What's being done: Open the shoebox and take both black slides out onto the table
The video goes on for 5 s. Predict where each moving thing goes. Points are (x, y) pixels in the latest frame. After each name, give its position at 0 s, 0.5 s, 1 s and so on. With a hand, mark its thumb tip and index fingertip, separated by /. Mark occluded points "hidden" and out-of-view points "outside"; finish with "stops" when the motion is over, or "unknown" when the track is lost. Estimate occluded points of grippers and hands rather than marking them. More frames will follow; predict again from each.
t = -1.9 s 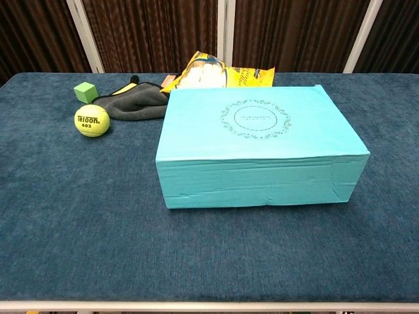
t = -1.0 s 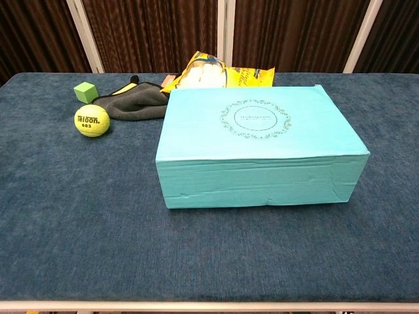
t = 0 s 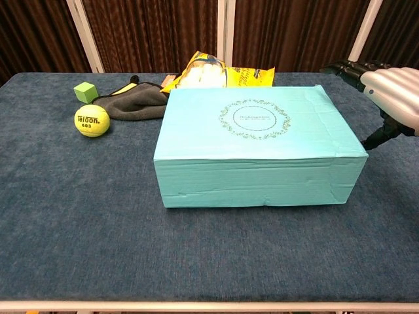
turquoise shoebox: (257, 147) (232, 148) (231, 149) (231, 149) (223, 147) (220, 141) (227, 118) (241, 108) (246, 112) (237, 122) (240, 121)
right robot hand: (357, 147)/(320, 70) (325, 162)/(295, 76) (346, 164)/(312, 86) (323, 152)/(287, 78) (314, 151)/(280, 93) (314, 139)/(303, 111) (327, 115)/(336, 97) (325, 72)/(335, 99) (333, 39)/(343, 88) outside outside

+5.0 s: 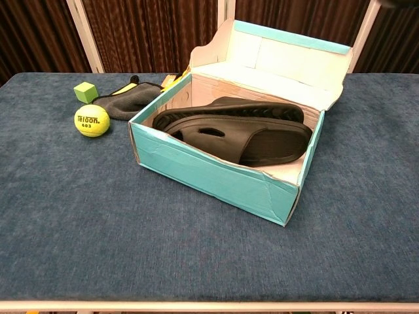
turquoise shoebox: (240, 121) (240, 121) (240, 121) (240, 121) (240, 121) (240, 121) (240, 121) (240, 121) (240, 121) (240, 121) (248, 125)
black slide sandal: (234, 141) (234, 141) (234, 141) (234, 141) (234, 141) (234, 141) (234, 141) (234, 141) (235, 142) (236, 143) (235, 125)
black slide sandal: (229, 126) (229, 126) (229, 126) (229, 126) (229, 126) (229, 126) (229, 126) (229, 126) (229, 126) (229, 126) (236, 132)
right robot hand: outside (285, 56)/(279, 28) (266, 118)/(255, 92) (274, 144)/(249, 102) (278, 144)/(252, 102) (278, 136)/(260, 102) (277, 140)/(262, 113) (273, 140)/(256, 115) (265, 147)/(249, 120) (261, 145)/(248, 125) (263, 121)/(252, 103)

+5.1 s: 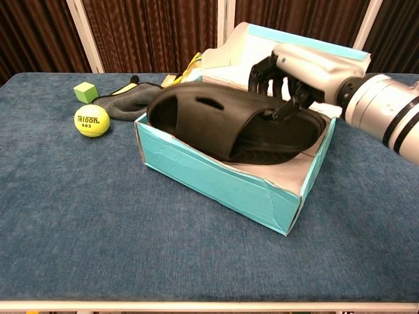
black slide sandal: (234, 120) (272, 49) (401, 58) (416, 69) hidden (414, 116) (411, 119) (407, 110) (405, 107) stops
right robot hand: (264, 116)/(252, 97) (309, 50)/(298, 26) outside outside outside outside outside outside (352, 99)/(355, 38) (291, 114)/(278, 56) (250, 123)/(231, 72)

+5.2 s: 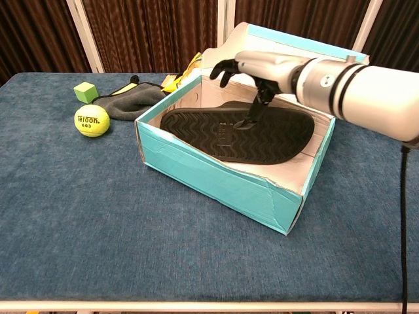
black slide sandal: (238, 133) (237, 135) (236, 130) (238, 108) (261, 76) (320, 67) (396, 104) (409, 130) (404, 148) (394, 162) (388, 162)
right robot hand: (234, 127)/(211, 78) (222, 132)/(207, 103) (215, 129)/(207, 109) (216, 103)/(208, 79) (240, 72)/(231, 40) (303, 67)/(289, 29) (390, 107)/(374, 72) (412, 136)/(391, 105) (405, 154)/(381, 131) (393, 166)/(365, 150) (408, 163)/(331, 106)

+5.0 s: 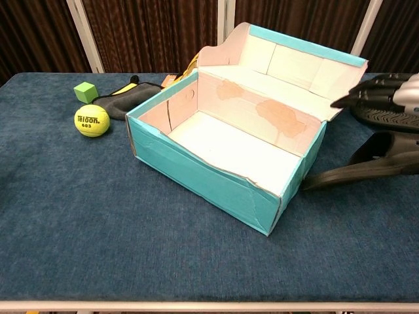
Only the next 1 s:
black slide sandal: (388, 162) (384, 193) (383, 199)
robot's right hand: (371, 145) (405, 77) outside

